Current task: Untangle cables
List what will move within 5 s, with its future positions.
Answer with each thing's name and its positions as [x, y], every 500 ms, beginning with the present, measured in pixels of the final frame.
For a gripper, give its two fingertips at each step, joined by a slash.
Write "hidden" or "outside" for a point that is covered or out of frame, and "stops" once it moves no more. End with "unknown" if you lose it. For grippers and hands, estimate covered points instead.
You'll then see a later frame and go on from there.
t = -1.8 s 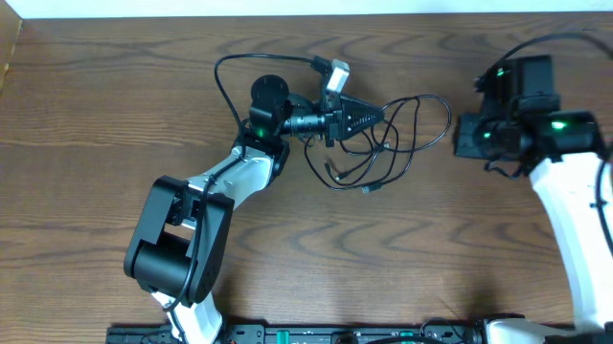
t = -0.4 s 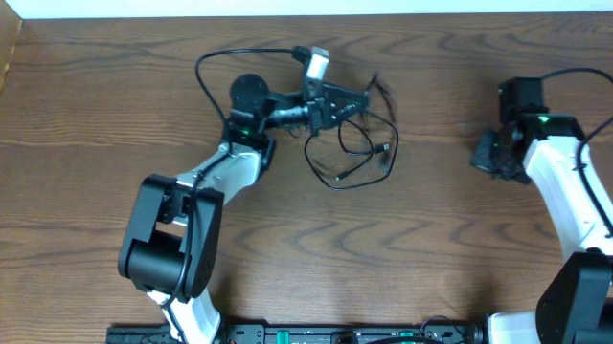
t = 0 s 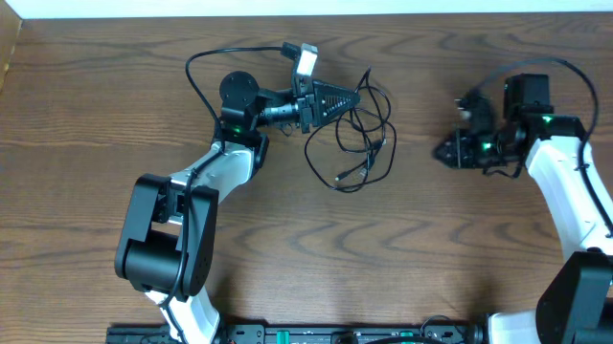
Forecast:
black USB cable: [369, 130] [375, 131] [377, 136] [399, 154] [420, 173] [442, 191] [498, 164] [494, 173] [494, 166] [571, 170] hidden
left gripper: [359, 97]/[359, 100] [379, 104]/[379, 108] [385, 107]/[385, 111] [367, 103]/[367, 107] [350, 99]/[350, 103] [332, 95]/[332, 98] [332, 116]/[332, 120] [330, 140]/[330, 144] [352, 158]/[351, 161] [384, 188]/[383, 192] [394, 200]/[392, 204]
right gripper: [433, 155]/[433, 151] [397, 137]/[397, 133] [393, 129]/[393, 124] [421, 139]/[421, 134] [449, 148]/[450, 144] [477, 158]/[478, 154] [517, 173]/[518, 168] [530, 178]/[530, 173] [546, 108]/[547, 102] outside outside

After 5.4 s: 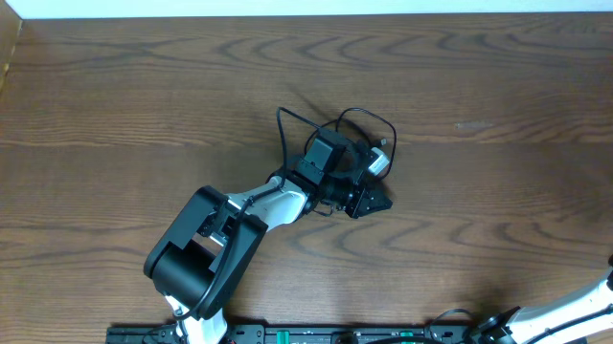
left gripper: [393, 202]/[391, 205] [387, 199]/[385, 203] [333, 154]/[332, 158] [295, 149]/[294, 154] [264, 165]/[264, 170] [260, 165]/[260, 170] [260, 165]/[260, 170] [260, 166]/[260, 171] [260, 167]/[260, 172] [254, 166]/[254, 171] [252, 170]/[252, 175]
right gripper: outside outside [560, 69]/[561, 60] [445, 96]/[445, 86] [377, 145]/[369, 133] [354, 166]/[345, 157] [341, 179]/[332, 171] [333, 186]/[323, 178] [324, 201]/[312, 194] [321, 194]/[311, 188] [317, 193]/[307, 186]

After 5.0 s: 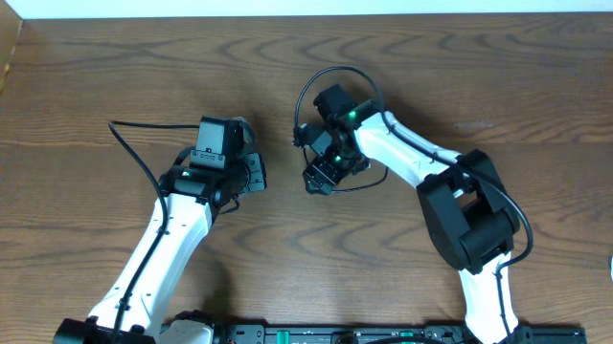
thin black USB cable: [349, 153] [352, 151] [352, 151] [359, 150] [407, 150] [420, 150] [409, 149] [388, 153] [381, 164] stops
right gripper: [317, 193]/[307, 186] [330, 182]/[320, 172] [333, 179]/[324, 171] [331, 179]/[326, 174] [379, 171]/[374, 166] [434, 130]/[433, 125] [430, 135]/[429, 131] [400, 149]/[398, 139] [401, 161]/[397, 134] [419, 163]/[395, 146] [429, 172]/[381, 161]

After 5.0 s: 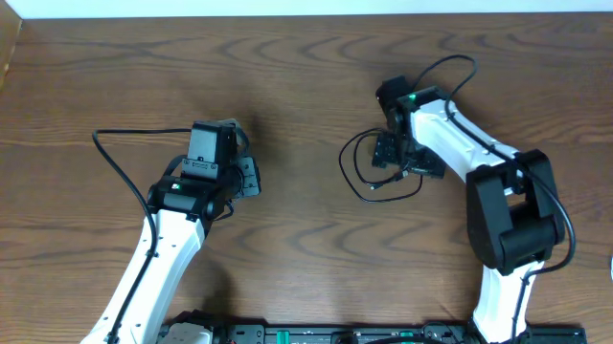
thin black USB cable: [381, 164] [381, 164] [381, 164] [381, 164] [375, 166] [370, 168] [378, 166] [396, 160] [419, 149] [456, 126] [486, 120]
right gripper: [429, 172]/[381, 161] [433, 172]/[384, 157] [433, 174]/[384, 156] [426, 175]/[378, 156] [416, 167]/[399, 161] [408, 164]/[402, 161] [410, 157]/[406, 153] [419, 149]/[417, 145] [442, 133]/[441, 129] [514, 87]/[514, 82] [553, 45]/[554, 40]

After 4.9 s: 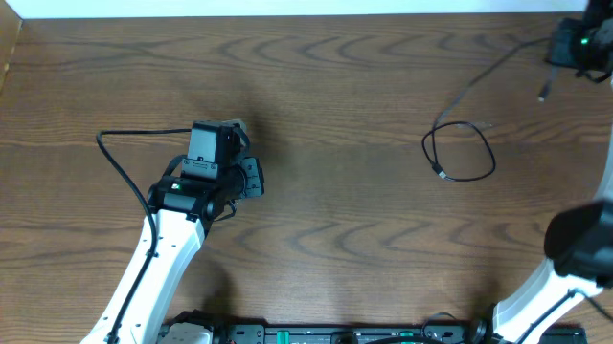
thin black USB cable: [477, 119] [522, 122] [547, 128] [571, 134] [596, 140] [595, 140] [594, 140] [594, 140] [594, 140] [594, 140] [594, 134]
left gripper: [250, 175]/[250, 180] [250, 175]/[250, 180] [251, 174]/[251, 179] [252, 173]/[252, 178] [253, 172]/[253, 177] [260, 173]/[260, 178] [267, 174]/[267, 179] [269, 170]/[269, 175] [271, 166]/[271, 171] stops
right gripper: [553, 45]/[554, 40] outside outside outside outside outside [580, 104]/[576, 93] [570, 113]/[563, 100] [548, 118]/[545, 112] [547, 101]/[545, 96] [559, 85]/[560, 77]

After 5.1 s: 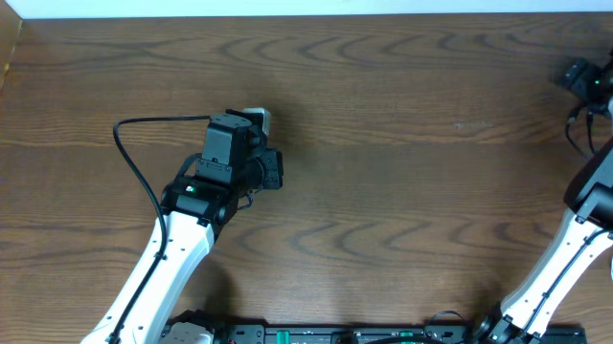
thin black USB cable: [594, 133] [606, 130] stops
left gripper: [271, 164]/[271, 169] [272, 163]/[272, 168] [283, 168]/[282, 173] [284, 169]/[284, 174] [292, 160]/[291, 165] [300, 150]/[298, 157] [291, 139]/[289, 145] [256, 125]/[254, 132] [256, 125]/[254, 132] [257, 135]/[255, 141] [256, 146]/[254, 152]
right gripper: [561, 82]/[563, 74] outside [578, 76]/[581, 69] [588, 75]/[591, 67] [594, 57]/[597, 49] [600, 39]/[602, 31] [567, 28]/[570, 18] [474, 40]/[476, 27] [470, 47]/[471, 33] [465, 69]/[466, 56] [465, 120]/[468, 107]

